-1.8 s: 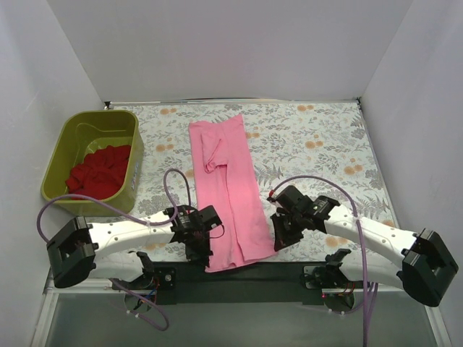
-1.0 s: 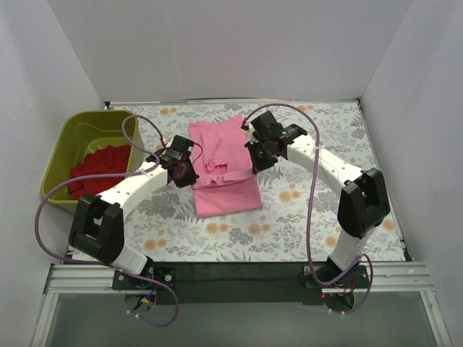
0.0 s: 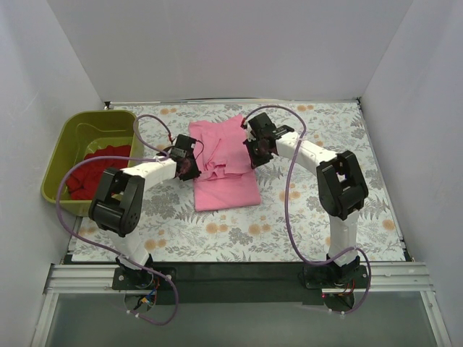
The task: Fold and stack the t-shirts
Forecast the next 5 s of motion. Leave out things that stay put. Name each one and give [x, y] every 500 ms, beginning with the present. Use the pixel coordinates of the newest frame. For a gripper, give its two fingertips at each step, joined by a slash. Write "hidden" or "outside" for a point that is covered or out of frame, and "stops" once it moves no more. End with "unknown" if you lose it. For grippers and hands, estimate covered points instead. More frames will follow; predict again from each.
pink t-shirt: [225, 164] [225, 164] [225, 164] [225, 164] [225, 164] [224, 161] [224, 160] [223, 159] [223, 157] [223, 156] [222, 173]
robot's left gripper: [192, 177]/[197, 175] [192, 167]/[213, 161] [207, 203]/[216, 201] [208, 204]/[216, 202] [205, 183]/[213, 181] [203, 169]/[209, 168] [199, 159]/[209, 155] [203, 161]/[207, 159] [199, 165]/[207, 160] [198, 193]/[200, 191] [209, 219]/[211, 217]
robot's right gripper: [252, 167]/[254, 166] [247, 167]/[253, 165] [228, 183]/[232, 181] [235, 142]/[239, 142] [241, 162]/[246, 161] [244, 181]/[248, 181] [246, 188]/[249, 187] [246, 193]/[249, 193] [239, 192]/[241, 191] [218, 191]/[219, 191] [244, 210]/[244, 211]

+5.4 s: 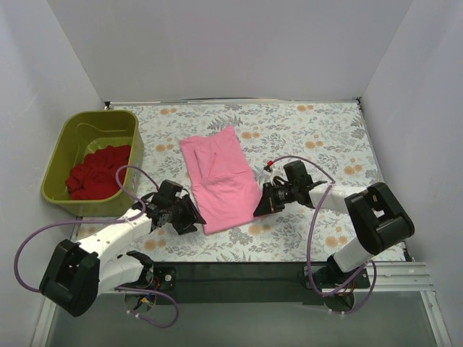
pink t-shirt: [221, 181] [224, 181] [225, 181] [225, 181] [225, 181] [227, 184] [238, 197] [240, 206] [239, 201] [237, 193] [236, 192]
robot's left gripper: [197, 229]/[206, 222] [198, 234]/[212, 226] [206, 232]/[220, 226] [211, 232]/[218, 230] [214, 232]/[218, 230] [214, 231]/[217, 230] [214, 257]/[218, 257] [222, 258]/[225, 258] [215, 220]/[218, 218] [207, 207]/[210, 205] [201, 197]/[204, 196]
robot's right gripper: [253, 214]/[254, 214] [263, 211]/[265, 211] [271, 204]/[283, 203] [268, 210]/[280, 207] [265, 211]/[275, 208] [268, 213]/[269, 213] [283, 243]/[283, 243] [290, 233]/[291, 233] [281, 195]/[282, 195] [269, 178]/[270, 178] [260, 171]/[260, 171]

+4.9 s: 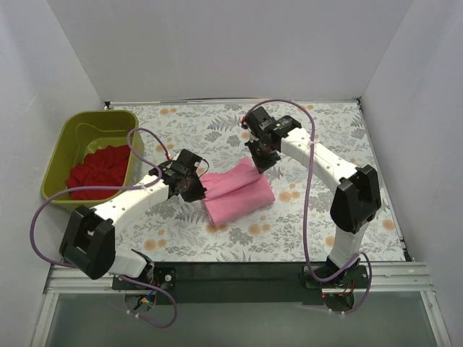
robot's left gripper: [201, 197]/[204, 196] [199, 195]/[202, 194] [200, 193]/[203, 191] [201, 187]/[204, 186] [186, 190]/[207, 180] [212, 199]/[225, 196] [206, 207]/[222, 202] [219, 207]/[224, 204] [219, 214]/[221, 212] [216, 213]/[219, 211] [210, 175]/[215, 171]
robot's right gripper: [260, 171]/[261, 171] [256, 171]/[257, 171] [257, 170]/[258, 170] [260, 170]/[261, 170] [257, 166]/[265, 164] [245, 176]/[249, 174] [240, 160]/[244, 160] [236, 193]/[238, 193] [249, 197]/[251, 197] [260, 199]/[262, 200] [248, 150]/[250, 150]

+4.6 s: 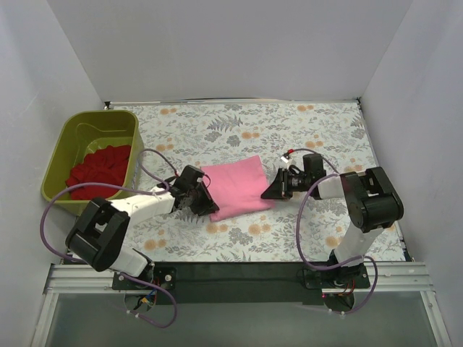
pink t-shirt: [236, 188] [235, 188] [234, 187] [234, 186] [234, 186] [234, 186] [234, 186] [256, 171] [277, 156] [303, 145] [335, 140]
robot's left gripper: [213, 211]/[218, 207] [207, 176]/[211, 173] [204, 172]/[211, 168] [196, 181]/[218, 176] [235, 203]/[250, 215] [245, 198]/[252, 205] [247, 200]/[249, 202] [247, 201]/[250, 203] [229, 187]/[248, 195] [185, 185]/[211, 185] [180, 184]/[207, 182]
robot's right gripper: [261, 195]/[262, 195] [245, 150]/[247, 150] [256, 158]/[258, 159] [270, 170]/[285, 172] [286, 200]/[306, 203] [281, 204]/[299, 209] [268, 197]/[281, 206] [249, 183]/[256, 190] [265, 163]/[266, 163] [331, 143]/[332, 142] [352, 138]/[358, 137]

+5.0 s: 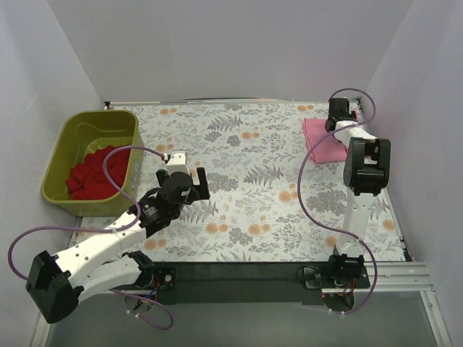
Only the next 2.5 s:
robot's left gripper: [180, 184]/[207, 182] [177, 182]/[205, 180] [152, 174]/[180, 163] [115, 197]/[138, 184] [119, 200]/[143, 186] [123, 197]/[147, 183]
robot's right gripper: [353, 139]/[361, 136] [357, 127]/[383, 126] [358, 131]/[392, 139] [352, 175]/[387, 179] [351, 179]/[386, 183] [349, 177]/[384, 181]

